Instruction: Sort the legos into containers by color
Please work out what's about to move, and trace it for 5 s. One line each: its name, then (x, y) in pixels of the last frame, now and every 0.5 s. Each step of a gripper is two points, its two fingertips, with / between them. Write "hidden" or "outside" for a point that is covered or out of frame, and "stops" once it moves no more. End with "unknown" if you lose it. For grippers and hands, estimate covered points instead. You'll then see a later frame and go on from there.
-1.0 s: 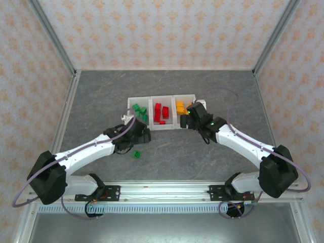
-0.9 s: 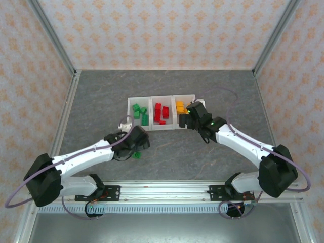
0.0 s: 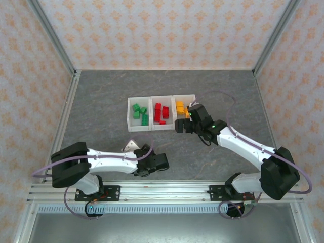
robot's left gripper: (139, 154)/(145, 147) (132, 155)/(141, 146) (132, 154)/(142, 145) (120, 162)/(134, 149) (127, 158)/(137, 148) (127, 158)/(132, 153) (135, 150)/(139, 147) (135, 111)/(139, 109) (137, 103)/(141, 102) (132, 111)/(140, 110) (124, 109)/(140, 106)
robot's right gripper: (179, 124)/(196, 122) (179, 124)/(196, 122) (179, 124)/(196, 122) (178, 125)/(196, 123) (178, 126)/(195, 124) (178, 126)/(195, 124) (179, 126)/(196, 124) (184, 119)/(202, 118) (198, 110)/(219, 112) (194, 115)/(214, 116) (192, 117)/(211, 117)

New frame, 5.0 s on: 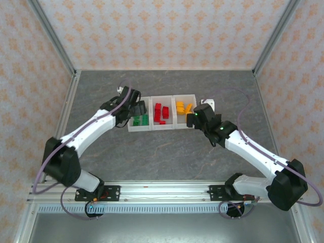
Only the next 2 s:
robot's left gripper: (124, 109)/(140, 107) (103, 104)/(123, 99) (80, 122)/(94, 109) (79, 125)/(94, 114) (85, 120)/(102, 114)
robot's right gripper: (192, 117)/(211, 117) (204, 105)/(224, 108) (233, 112)/(250, 121) (222, 111)/(239, 117) (222, 110)/(239, 116)

